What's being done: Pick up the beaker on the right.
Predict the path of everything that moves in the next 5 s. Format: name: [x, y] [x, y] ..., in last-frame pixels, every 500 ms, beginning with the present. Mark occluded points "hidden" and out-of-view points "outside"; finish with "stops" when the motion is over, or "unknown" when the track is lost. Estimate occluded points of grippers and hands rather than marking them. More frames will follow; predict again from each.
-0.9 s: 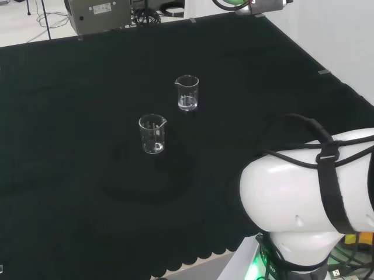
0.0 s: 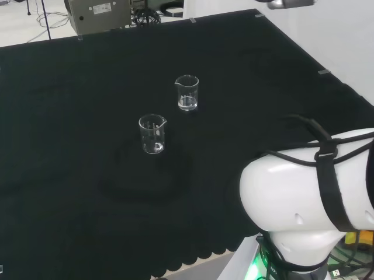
robot's hand: outside outside outside [232, 16] [203, 47] [189, 58] [191, 65] [188, 69] [185, 77] [185, 79] [178, 82]

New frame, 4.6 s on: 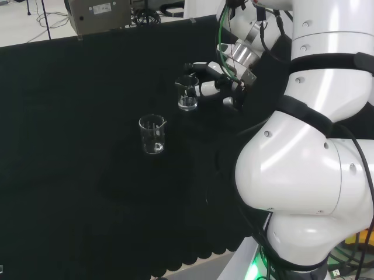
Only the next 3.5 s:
glass beaker with clear liquid: [188, 93] [188, 92] [188, 91] [187, 92] [183, 92] [180, 93] [186, 89] [194, 77]
robot's hand: [186, 80] [177, 83] [187, 82] [182, 84] [174, 87] [174, 91] [179, 86] [188, 73]

